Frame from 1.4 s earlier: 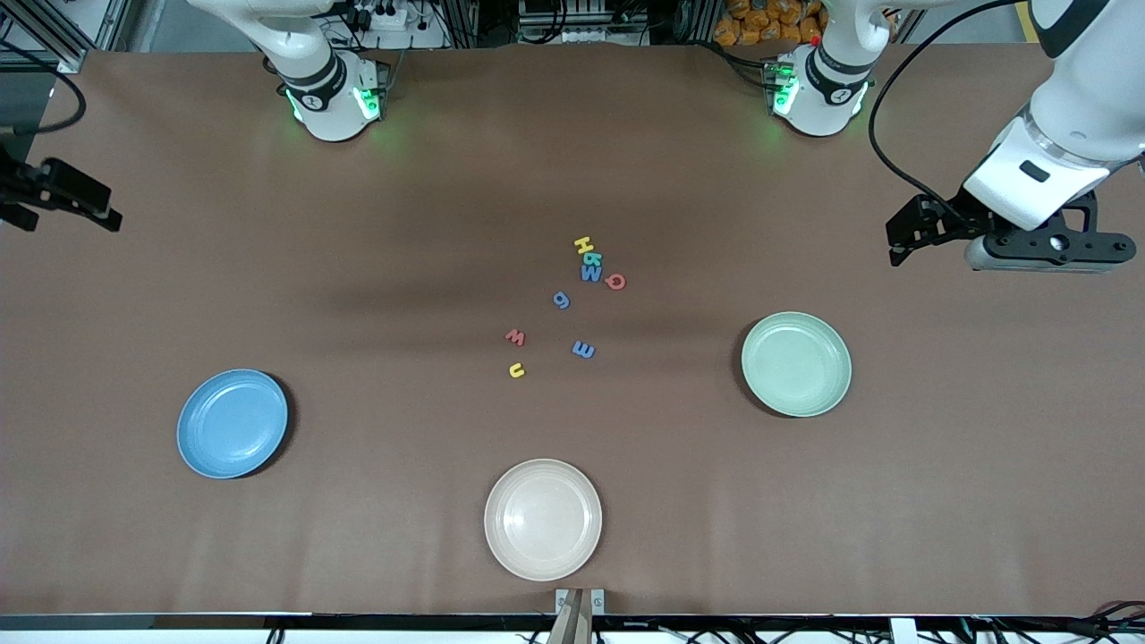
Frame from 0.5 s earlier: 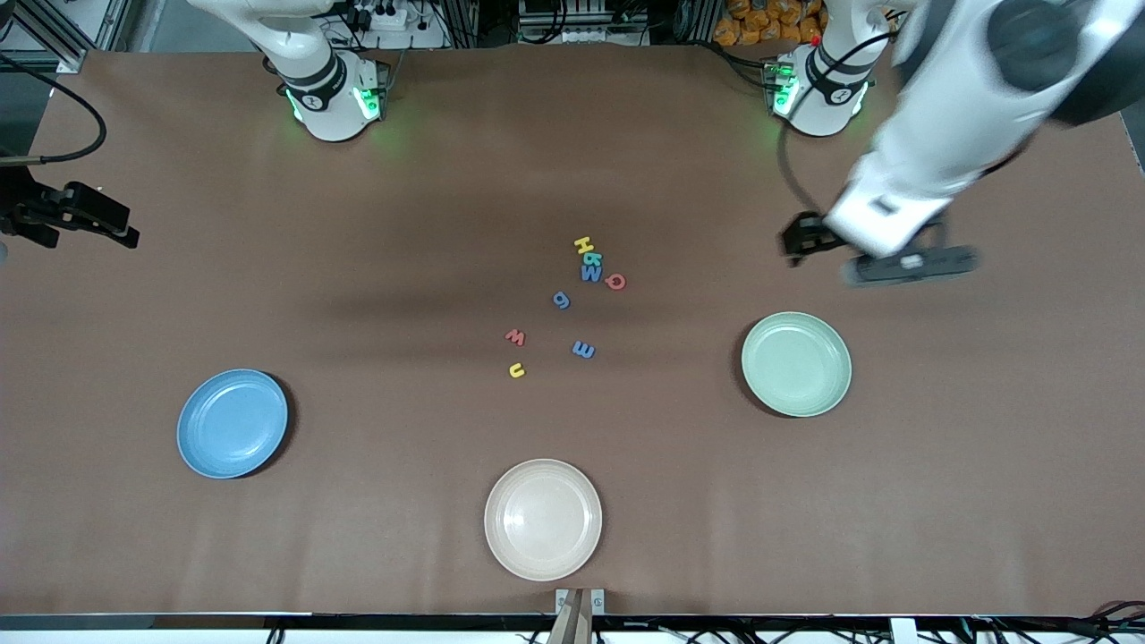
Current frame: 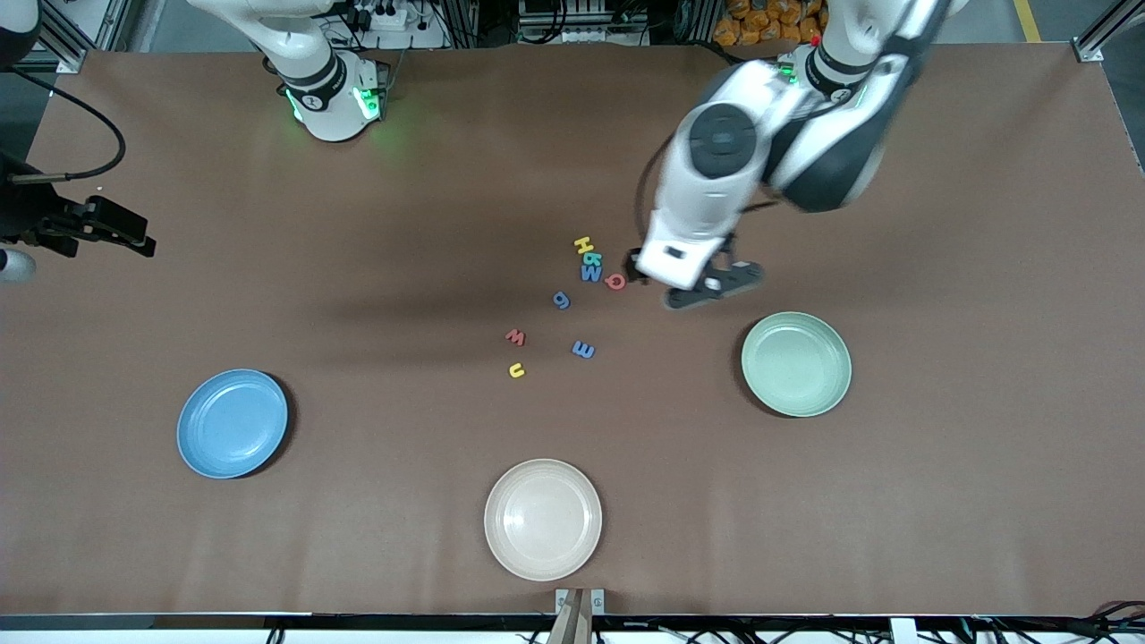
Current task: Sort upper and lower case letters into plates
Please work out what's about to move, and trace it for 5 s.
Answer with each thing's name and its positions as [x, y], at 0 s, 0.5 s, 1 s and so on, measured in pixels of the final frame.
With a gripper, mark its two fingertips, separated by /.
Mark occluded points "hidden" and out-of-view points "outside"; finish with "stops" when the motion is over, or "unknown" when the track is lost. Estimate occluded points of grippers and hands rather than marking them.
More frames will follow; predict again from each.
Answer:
robot's left gripper: [644, 280]/[697, 261] [578, 277]/[620, 249] [543, 278]/[578, 251] [559, 272]/[593, 246] [566, 257]/[601, 232] [564, 250]/[599, 227] [567, 252]/[598, 232] [567, 256]/[596, 238] [567, 258]/[595, 240] [569, 257]/[589, 244] [571, 255]/[584, 246]
robot's right gripper: [82, 251]/[152, 251] [84, 249]/[154, 247] [90, 262]/[159, 259] [142, 311]/[200, 308] [223, 336]/[275, 331] [356, 371]/[404, 360] [437, 385]/[484, 376] [475, 379]/[520, 368] [490, 378]/[534, 365] stops

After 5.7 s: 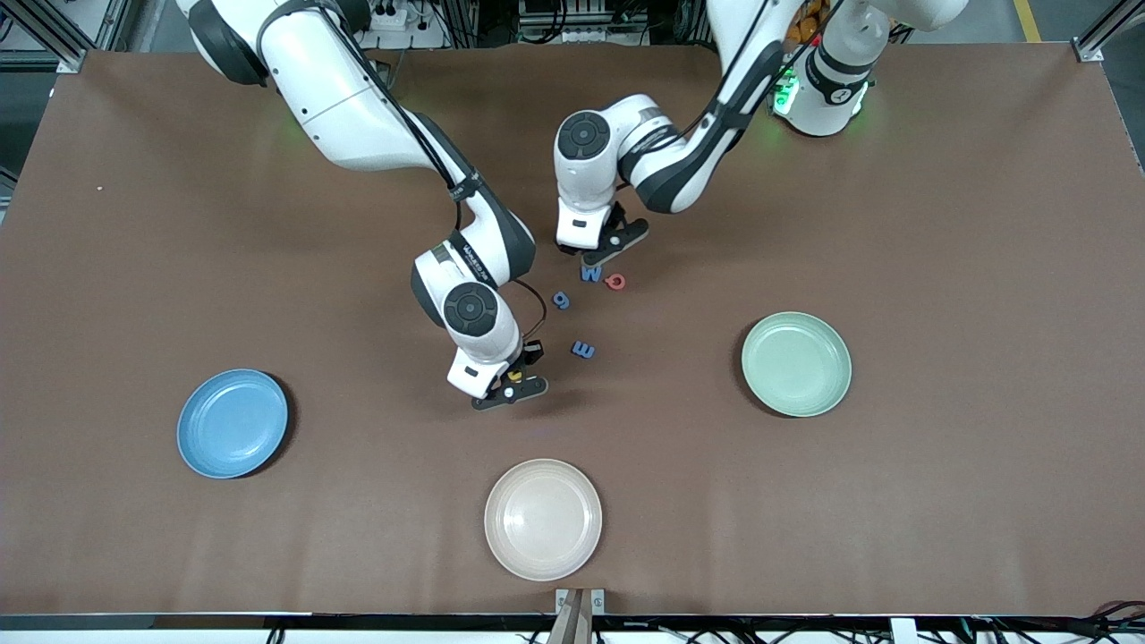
yellow letter u: [515, 376] [459, 395] [361, 410] [281, 420] [256, 424] stops
robot's left gripper: [583, 253]/[596, 244] [663, 289]/[679, 282] [771, 345]/[788, 339] [772, 359]/[797, 352] [740, 360]/[785, 343] [640, 330]/[682, 308] [587, 303]/[629, 284] [563, 276]/[609, 272] [566, 270]/[609, 270] [570, 267]/[613, 265] [572, 262]/[610, 259]
robot's right gripper: [506, 371]/[518, 368] [460, 398]/[473, 396] [356, 401]/[370, 402] [240, 411]/[253, 410] [215, 413]/[246, 409] [217, 415]/[267, 406] [249, 407]/[299, 403] [252, 402]/[301, 398] stops

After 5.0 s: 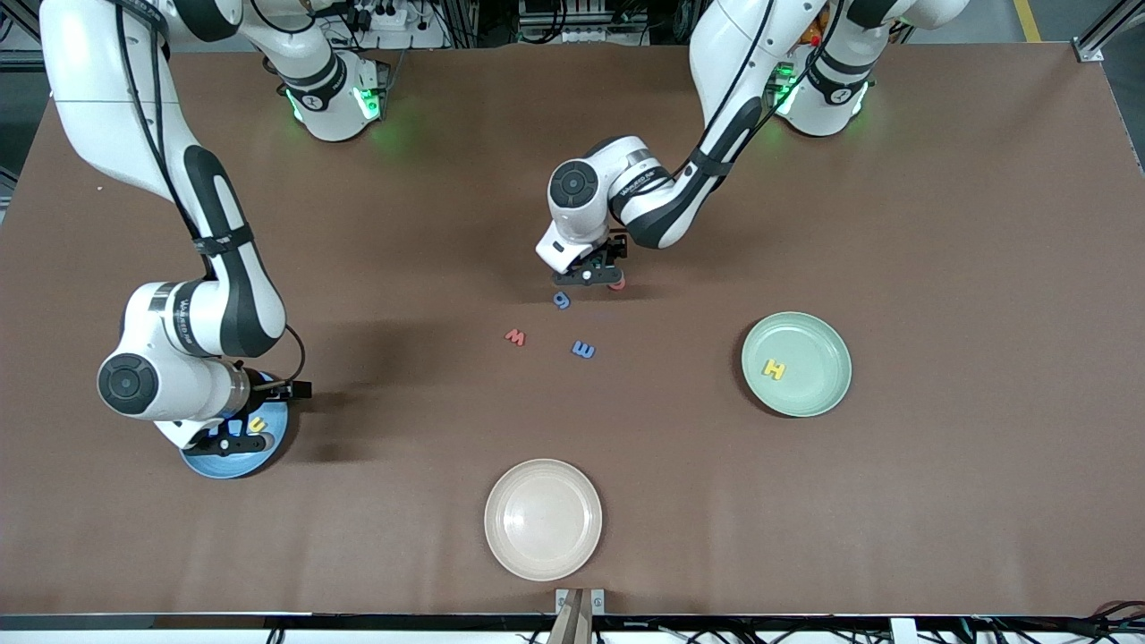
robot's left gripper: [572, 262]/[610, 259] [575, 261]/[603, 260] [580, 260]/[598, 259] [584, 259]/[602, 257] [639, 256]/[659, 255] [760, 319]/[781, 319] [795, 355]/[814, 355] [773, 360]/[815, 357] [701, 343]/[747, 333] [694, 345]/[739, 330] [693, 348]/[738, 332]
robot's right gripper: [256, 396]/[304, 393] [259, 395]/[308, 393] [298, 390]/[346, 393] [354, 381]/[402, 386] [421, 370]/[469, 368] [513, 318]/[558, 304] [541, 292]/[582, 274] [530, 304]/[570, 286] [533, 310]/[572, 290] [540, 316]/[577, 294] [542, 310]/[579, 287]

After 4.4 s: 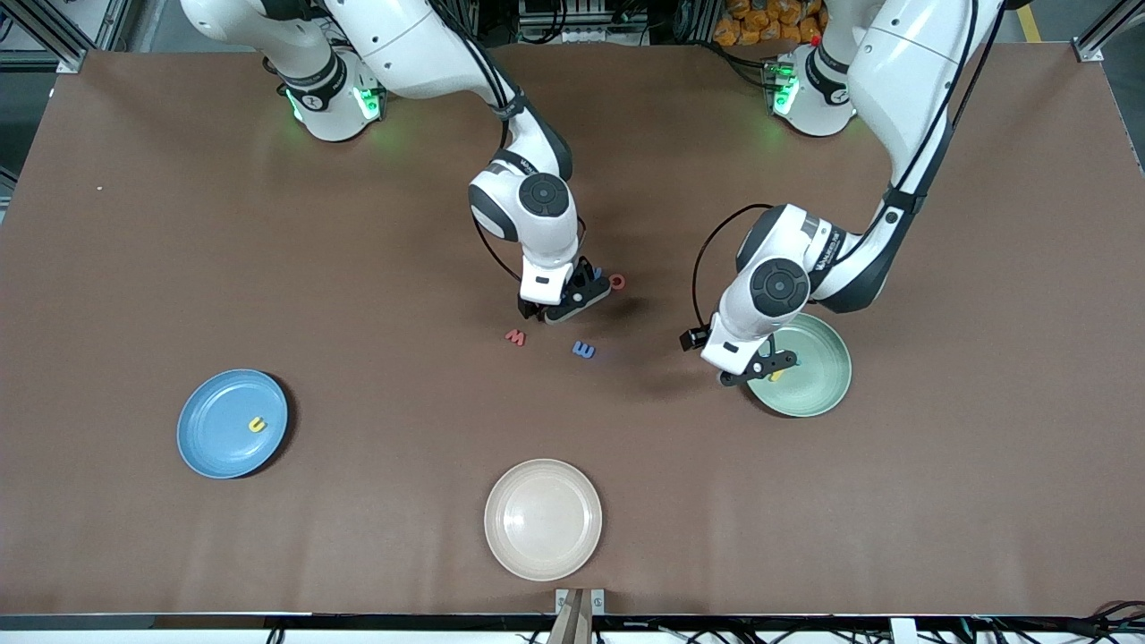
robot's left gripper: [694, 345]/[739, 330] [694, 348]/[738, 332] [692, 347]/[736, 331] [692, 348]/[736, 331] [686, 347]/[729, 329] [626, 323]/[669, 303] [581, 288]/[624, 277] [560, 271]/[603, 264] [559, 275]/[602, 268] stops
robot's right gripper: [539, 316]/[576, 294] [543, 310]/[580, 288] [541, 309]/[578, 287] [553, 303]/[570, 293] [529, 330]/[541, 324] [382, 388]/[397, 387] [248, 404]/[262, 404] [204, 401]/[230, 398] [210, 401]/[259, 393] [253, 404]/[301, 395] [270, 398]/[319, 393]

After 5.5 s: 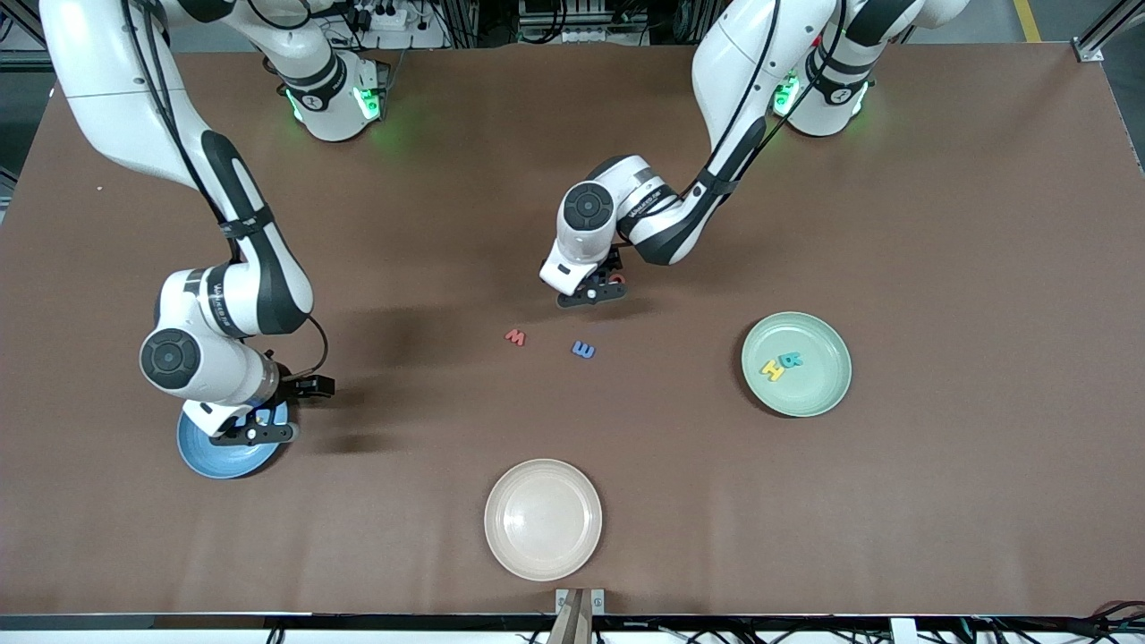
robot's left gripper: [557, 281]/[599, 273] [564, 282]/[589, 276] [565, 282]/[586, 276] [566, 281]/[586, 275] [571, 280]/[591, 274] [637, 311]/[657, 305] [760, 356]/[781, 350] [784, 357]/[804, 351] [801, 362]/[822, 357] [787, 366]/[832, 356] [745, 367]/[788, 352]
robot's right gripper: [277, 396]/[325, 393] [281, 395]/[329, 393] [292, 395]/[340, 393] [302, 396]/[350, 394] [322, 397]/[371, 393] [363, 398]/[412, 390] [493, 375]/[533, 347] [565, 356]/[595, 322] [568, 368]/[594, 332] stops

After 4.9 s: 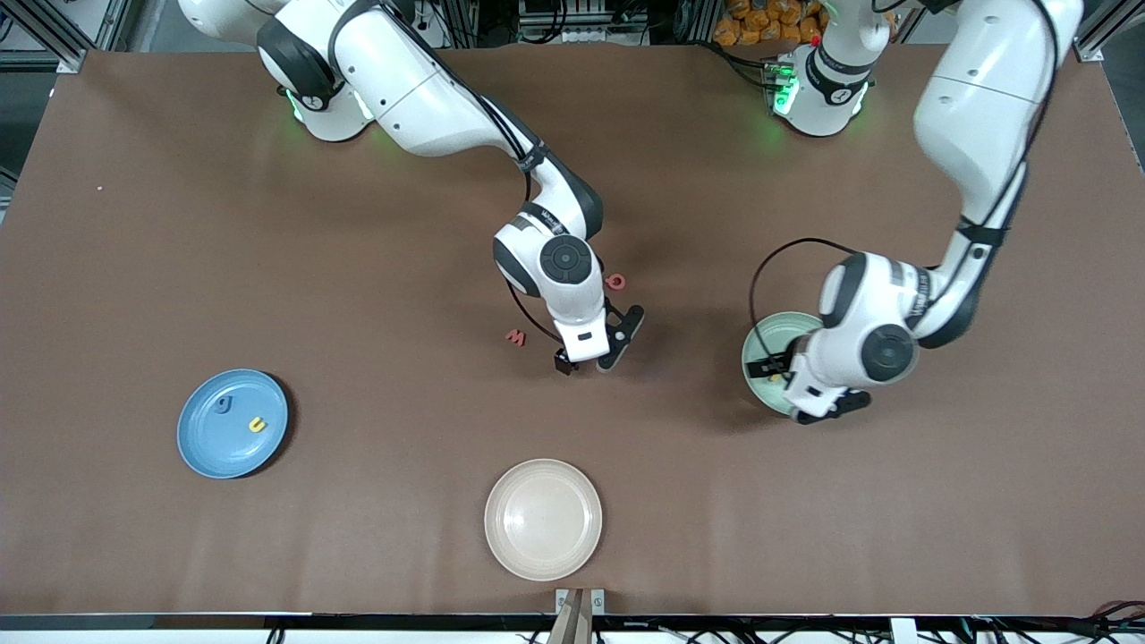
robot's left gripper: [758, 368]/[802, 354] [717, 362]/[759, 346] [721, 364]/[763, 347] [685, 352]/[725, 331] [613, 318]/[651, 293] [590, 298]/[625, 274] [593, 297]/[626, 272] [593, 296]/[624, 272] [595, 293]/[620, 272] stops
robot's right gripper: [574, 365]/[598, 328] [572, 367]/[594, 330] [582, 356]/[588, 345] [540, 385]/[550, 374] [362, 434]/[377, 428] [235, 432]/[251, 431] [192, 441]/[215, 439] [212, 443]/[264, 437] [285, 438]/[334, 425] [338, 435]/[387, 416] [368, 430]/[415, 408]

